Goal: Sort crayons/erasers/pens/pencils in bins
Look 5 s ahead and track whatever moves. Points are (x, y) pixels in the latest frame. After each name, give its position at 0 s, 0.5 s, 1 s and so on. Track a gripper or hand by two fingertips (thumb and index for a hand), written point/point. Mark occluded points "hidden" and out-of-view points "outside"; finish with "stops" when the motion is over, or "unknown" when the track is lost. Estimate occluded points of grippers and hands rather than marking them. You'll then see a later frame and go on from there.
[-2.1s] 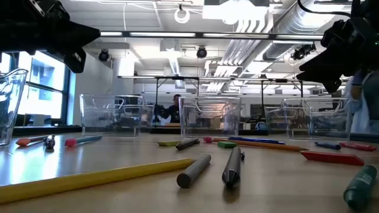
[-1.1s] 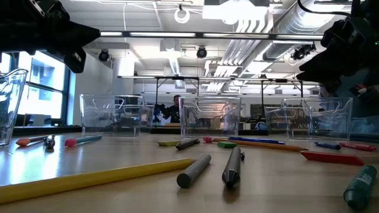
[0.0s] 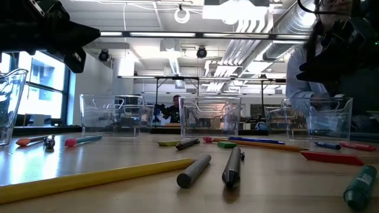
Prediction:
robot's left gripper: (101, 34)/(101, 34) (103, 21)/(103, 21) (101, 12)/(101, 12) (107, 40)/(106, 30) (107, 30)/(108, 22) (94, 58)/(100, 52) (80, 87)/(88, 83) (58, 108)/(68, 107) (47, 123)/(57, 123) (44, 130)/(54, 131) (44, 139)/(54, 141)

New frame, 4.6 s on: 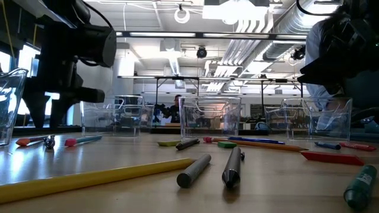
pencil with orange eraser cap: (34, 140) (34, 140) (34, 140) (35, 139) (37, 138) (45, 123) (56, 93) (88, 66) (130, 61) (134, 68) (125, 85)
robot's left gripper: (42, 132)/(52, 133) (42, 140)/(53, 142) (48, 141)/(53, 141) (50, 140)/(51, 141) (55, 137)/(57, 137) (60, 128)/(61, 128) (75, 103)/(77, 103) (112, 77)/(113, 76) (142, 59)/(143, 58) (133, 63)/(134, 63) (129, 79)/(130, 78)

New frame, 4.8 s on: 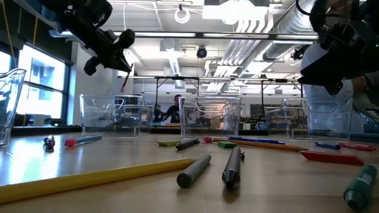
pencil with orange eraser cap: (127, 78) (121, 97) (116, 103) (111, 109) (109, 116) (109, 122) (111, 127) (113, 133) stops
robot's left gripper: (128, 70)/(129, 70) (127, 88)/(128, 87) (124, 95)/(124, 94) (120, 98)/(121, 98) (120, 110)/(120, 110) (118, 110)/(122, 110) (133, 90)/(138, 89) (133, 74)/(137, 71) (137, 68)/(140, 64) (136, 69)/(141, 64) (117, 67)/(124, 62)
robot's right gripper: (300, 75)/(298, 82) (300, 75)/(298, 82) (300, 75)/(298, 82) (300, 75)/(298, 82) (300, 75)/(298, 82) (300, 75)/(298, 82) (300, 75)/(298, 82) (300, 75)/(298, 82) (300, 75)/(298, 82) (295, 68)/(296, 79) (294, 49)/(293, 61)

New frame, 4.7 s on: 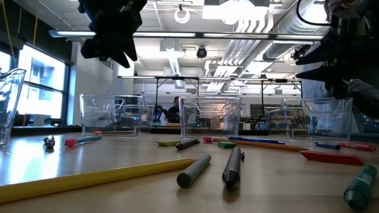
blue pen: (256, 141) (256, 141) (256, 141) (256, 141) (256, 141) (256, 141) (256, 141) (259, 141) (261, 141) (264, 120) (263, 89)
green crayon: (361, 187) (361, 187) (361, 187) (361, 187) (367, 188) (375, 189) stops
robot's left gripper: (131, 68)/(137, 62) (102, 71)/(110, 67) (86, 78)/(92, 77) (87, 73)/(92, 71) (88, 68)/(92, 66) (88, 68)/(92, 67) (88, 68)/(92, 67) (88, 68)/(92, 67) (89, 68)/(92, 67) (91, 68)/(95, 67) (93, 67)/(96, 66)
robot's right gripper: (295, 65)/(295, 76) (291, 46)/(290, 58) (280, 63)/(283, 72) (268, 80)/(274, 87) (255, 106)/(262, 109) (247, 134)/(255, 135) (251, 145)/(260, 144) (260, 149)/(266, 148) (265, 147)/(265, 146) (269, 127)/(270, 127) (255, 87)/(256, 87)

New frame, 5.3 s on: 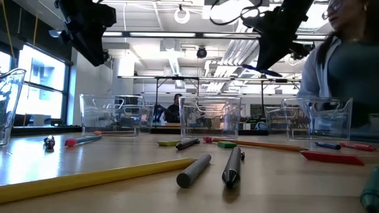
blue pen: (262, 71) (277, 66) (290, 87) (295, 102) (301, 117) (303, 123) (305, 129) (307, 134) stops
robot's left gripper: (98, 66)/(102, 64) (97, 68)/(104, 65) (95, 78)/(104, 77) (91, 86)/(101, 84) (86, 94)/(98, 93) (103, 105)/(115, 103) (134, 104)/(145, 100) (165, 72)/(175, 66) (184, 40)/(192, 33) (168, 48)/(177, 43) (169, 91)/(179, 89)
robot's right gripper: (260, 71)/(260, 71) (275, 67)/(275, 67) (288, 89)/(288, 89) (295, 106)/(296, 106) (298, 118)/(298, 118) (299, 121)/(300, 121) (298, 121)/(302, 120) (293, 109)/(297, 109) (292, 99)/(296, 100) (291, 99)/(296, 99) (286, 98)/(291, 99)

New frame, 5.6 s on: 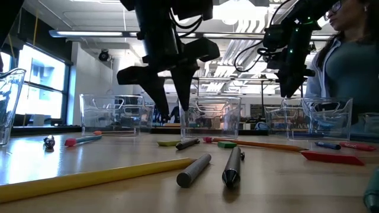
yellow-green eraser: (169, 143) (169, 143) (168, 143) (166, 143) (164, 143) (161, 139) (155, 127) (162, 97) (185, 75) (194, 76) (197, 80)
gloved human hand: outside outside outside (359, 52)/(366, 60) (360, 43)/(367, 48) (352, 37)/(356, 44) (343, 39)/(348, 45) (343, 40)/(347, 46) (338, 42)/(343, 48) stops
robot's left gripper: (171, 114)/(188, 111) (167, 120)/(184, 118) (163, 138)/(180, 138) (158, 151)/(175, 152) (161, 152)/(167, 152) (164, 144)/(169, 144) (157, 129)/(162, 129) (163, 98)/(168, 97) (181, 75)/(185, 74) (199, 69)/(202, 67) (194, 89)/(197, 88)
robot's right gripper: (283, 98)/(288, 98) (283, 98)/(288, 98) (283, 98)/(288, 98) (283, 98)/(288, 98) (283, 94)/(287, 95) (285, 88)/(289, 89) (285, 88)/(289, 89) (285, 88)/(289, 89) (285, 88)/(289, 89) (284, 88)/(288, 89) (280, 87)/(284, 88)

